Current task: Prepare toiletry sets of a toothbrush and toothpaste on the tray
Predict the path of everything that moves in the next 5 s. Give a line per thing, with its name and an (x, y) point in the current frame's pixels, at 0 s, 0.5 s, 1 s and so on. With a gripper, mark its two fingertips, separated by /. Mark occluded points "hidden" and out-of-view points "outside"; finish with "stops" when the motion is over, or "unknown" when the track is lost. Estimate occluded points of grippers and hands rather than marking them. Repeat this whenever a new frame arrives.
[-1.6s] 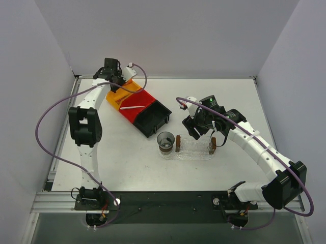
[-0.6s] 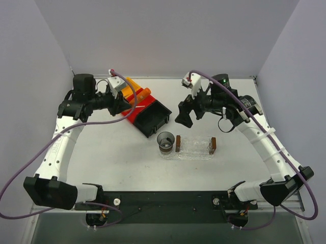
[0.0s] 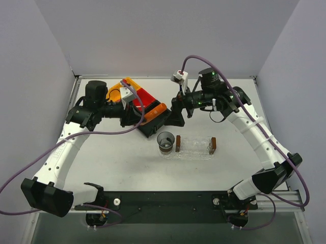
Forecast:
orange toothpaste tube: (154, 113) (155, 115) (157, 117) (159, 118) (160, 113) (158, 105) (157, 104) (159, 104) (162, 106) (158, 121) (158, 127)
robot's left gripper: (146, 118)/(146, 119) (151, 122)/(152, 124) (152, 123)/(152, 126) (151, 118)/(153, 125) (144, 105)/(148, 116) (145, 98)/(149, 110) (150, 101)/(152, 111) (153, 108)/(153, 108) (150, 108)/(150, 108) (144, 122)/(144, 122) (147, 127)/(147, 127)
robot's right gripper: (164, 124)/(170, 109) (159, 125)/(163, 113) (160, 121)/(162, 117) (161, 120)/(163, 116) (169, 109)/(171, 107) (169, 104)/(170, 102) (169, 101)/(170, 100) (169, 102)/(170, 101) (173, 108)/(177, 101) (170, 125)/(176, 110) (167, 132)/(171, 116)

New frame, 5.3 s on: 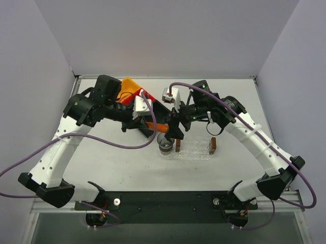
orange toothpaste tube: (158, 127) (158, 123) (161, 111) (162, 100) (160, 97) (158, 96) (159, 99) (163, 115) (168, 123) (171, 122) (174, 121)
robot's left gripper: (148, 126)/(148, 126) (148, 123)/(148, 125) (139, 98)/(146, 116) (151, 91)/(155, 105) (155, 91)/(155, 106) (161, 90)/(161, 100) (163, 97)/(163, 98) (166, 114)/(166, 116) (170, 120)/(171, 121) (170, 121)/(170, 123) (166, 114)/(169, 128)
robot's right gripper: (165, 136)/(169, 122) (165, 135)/(166, 130) (170, 124)/(172, 120) (168, 115)/(169, 111) (166, 112)/(166, 108) (163, 112)/(164, 108) (163, 114)/(164, 108) (170, 117)/(174, 105) (166, 118)/(169, 109) (165, 116)/(166, 114) (171, 114)/(171, 112)

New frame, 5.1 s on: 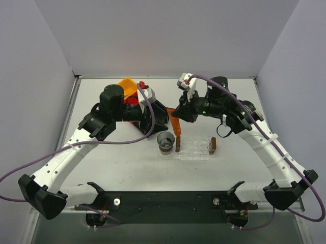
orange toothpaste tube: (174, 121) (181, 123) (188, 125) (194, 127) (191, 122) (187, 117) (183, 114) (180, 116) (181, 115) (180, 116) (177, 121)
robot's left gripper: (165, 112)/(168, 127) (146, 104)/(153, 116) (133, 102)/(142, 111) (130, 107)/(140, 115) (128, 108)/(137, 115) (145, 104)/(151, 113) (171, 107)/(174, 121) (180, 112)/(181, 127) (182, 121)/(182, 125) (181, 123)/(181, 125) (176, 128)/(176, 129)
robot's right gripper: (172, 114)/(173, 112) (185, 115)/(186, 114) (189, 122)/(191, 121) (194, 122)/(195, 121) (198, 124)/(199, 123) (197, 116)/(198, 115) (184, 107)/(185, 106) (182, 109)/(183, 107) (183, 107)/(184, 106) (182, 110)/(186, 106) (187, 115)/(196, 104)

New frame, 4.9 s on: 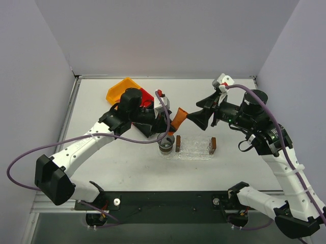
orange toothpaste tube: (177, 120) (177, 123) (177, 124) (185, 123) (200, 126) (207, 131) (209, 134) (210, 135) (209, 136) stops
robot's left gripper: (176, 127)/(176, 129) (176, 129)/(176, 130) (175, 128)/(175, 130) (173, 121)/(176, 134) (158, 114)/(164, 131) (144, 113)/(152, 128) (141, 113)/(150, 128) stops
robot's right gripper: (187, 115)/(195, 104) (180, 119)/(188, 108) (180, 119)/(182, 116) (185, 118)/(186, 117) (200, 121)/(201, 119) (209, 129)/(211, 128) (210, 131)/(212, 130) stops

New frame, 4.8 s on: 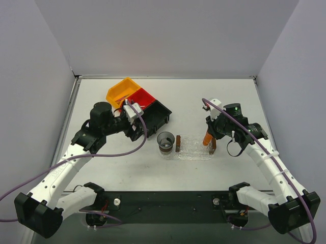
robot's left gripper: (140, 115)/(148, 129) (140, 115)/(148, 130) (139, 115)/(147, 130) (139, 116)/(147, 130) (139, 116)/(147, 131) (138, 116)/(147, 130) (138, 116)/(146, 130) (127, 107)/(139, 117) (114, 90)/(126, 95) (113, 89)/(122, 93) (114, 91)/(122, 96)
robot's right gripper: (208, 131)/(210, 130) (208, 133)/(209, 132) (206, 133)/(208, 132) (206, 135)/(208, 134) (206, 135)/(207, 134) (205, 135)/(208, 134) (203, 137)/(212, 131) (204, 121)/(216, 113) (202, 121)/(214, 112) (202, 124)/(213, 116) (201, 124)/(213, 117)

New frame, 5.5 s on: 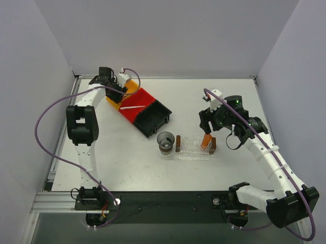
pink toothpaste tube: (122, 98) (122, 97) (124, 96) (125, 94) (125, 73) (146, 96) (154, 114) (155, 121) (154, 126) (155, 122) (160, 104)
robot's left gripper: (114, 96)/(121, 101) (116, 98)/(120, 102) (118, 101)/(118, 101) (117, 99)/(117, 99) (114, 79)/(114, 79) (128, 98)/(128, 98) (140, 120)/(140, 120) (144, 128)/(144, 128) (146, 131)/(146, 131) (143, 119)/(147, 132) (138, 96)/(148, 112)
robot's right gripper: (201, 125)/(212, 118) (200, 126)/(211, 118) (200, 126)/(210, 119) (200, 126)/(210, 118) (199, 124)/(210, 117) (184, 127)/(194, 107) (176, 134)/(176, 110) (171, 130)/(168, 110) (166, 126)/(164, 116) (170, 123)/(170, 117) (174, 109)/(178, 103)

